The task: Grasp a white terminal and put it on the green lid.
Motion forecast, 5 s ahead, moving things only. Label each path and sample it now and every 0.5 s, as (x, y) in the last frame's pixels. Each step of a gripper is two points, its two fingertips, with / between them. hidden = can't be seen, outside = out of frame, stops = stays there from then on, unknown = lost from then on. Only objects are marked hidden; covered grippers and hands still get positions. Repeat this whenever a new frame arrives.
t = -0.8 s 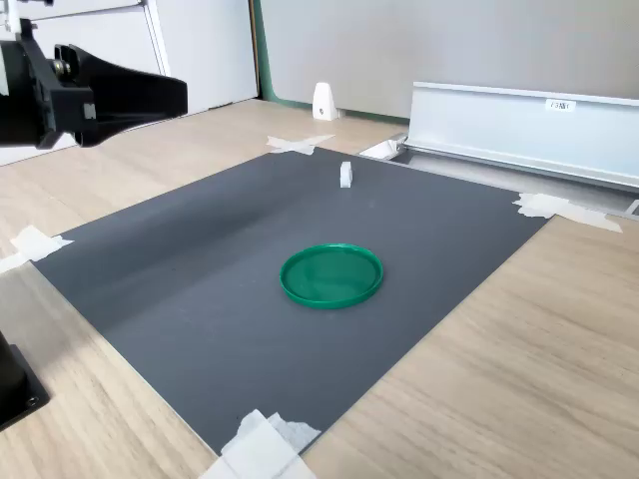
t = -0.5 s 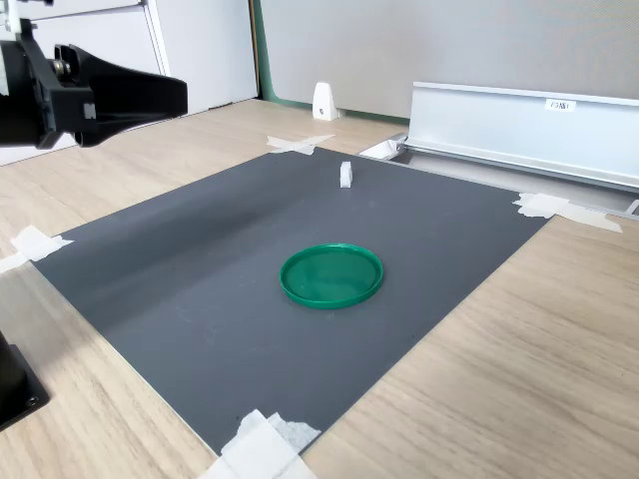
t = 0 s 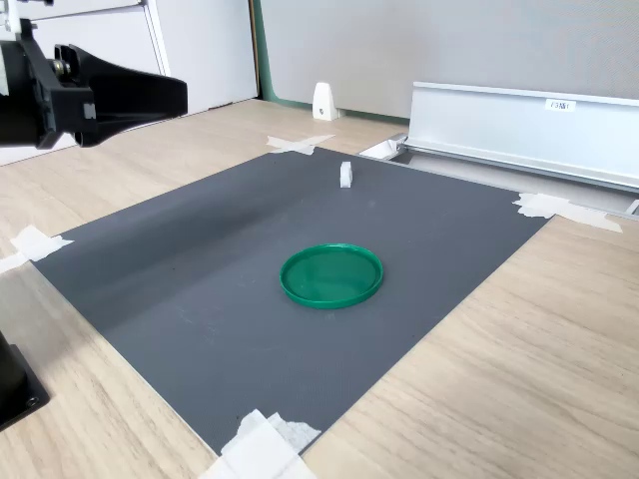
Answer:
gripper: (175, 100)/(175, 100) (175, 100)/(175, 100) (175, 100)/(175, 100) (177, 104)/(177, 104) (193, 83)/(193, 83) (212, 109)/(212, 109) (247, 100)/(289, 104) (302, 102)/(356, 100) (316, 153)/(367, 152) (321, 174)/(371, 173) (333, 181)/(358, 180)

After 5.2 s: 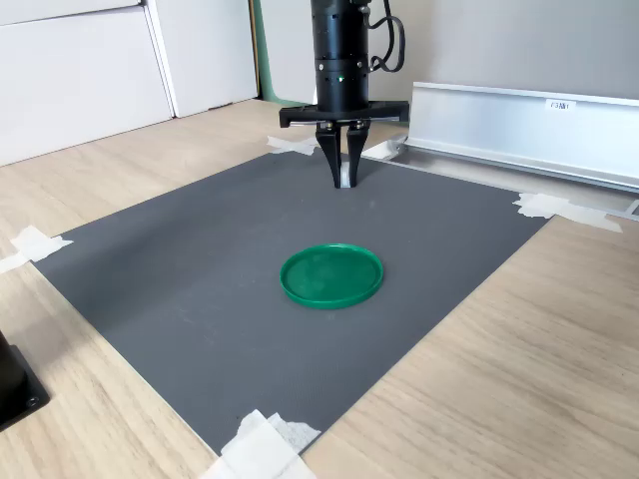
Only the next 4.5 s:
white terminal block: (345, 175) (348, 130) (282, 209) (311, 244) (324, 258) stops
gripper: (343, 181)/(350, 181) (347, 138)/(356, 138) (282, 215)/(292, 217) (325, 252)/(335, 254) (312, 263)/(346, 270) (290, 209)/(364, 218) (232, 6)/(237, 4) (193, 52)/(193, 53) (160, 124)/(160, 125) (159, 131)/(159, 131)

